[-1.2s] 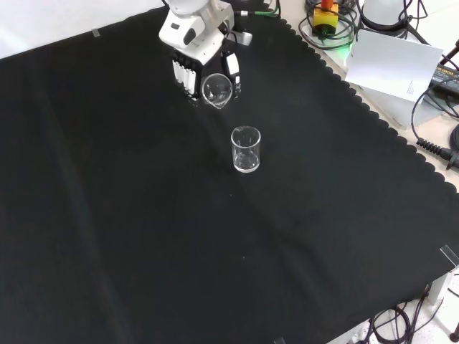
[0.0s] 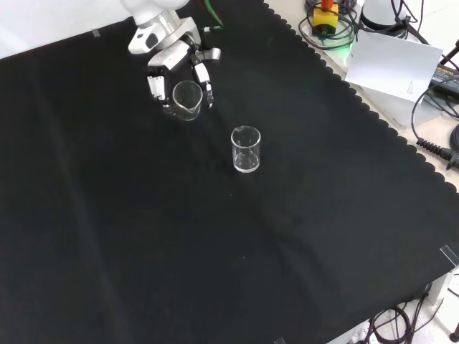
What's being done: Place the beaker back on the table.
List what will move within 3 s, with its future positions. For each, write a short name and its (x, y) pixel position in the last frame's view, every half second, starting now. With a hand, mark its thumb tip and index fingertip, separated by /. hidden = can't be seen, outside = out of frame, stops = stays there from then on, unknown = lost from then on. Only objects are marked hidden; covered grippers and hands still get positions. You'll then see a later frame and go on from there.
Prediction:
clear glass beaker: (187, 100) (179, 116) (176, 123) (176, 121) (174, 123) stops
five-fingered robot hand: (210, 106)/(172, 114) (202, 120)/(166, 130) (197, 126)/(163, 136) (197, 125)/(163, 135) (194, 128)/(160, 136) (194, 121)/(151, 133) (199, 101)/(146, 109)

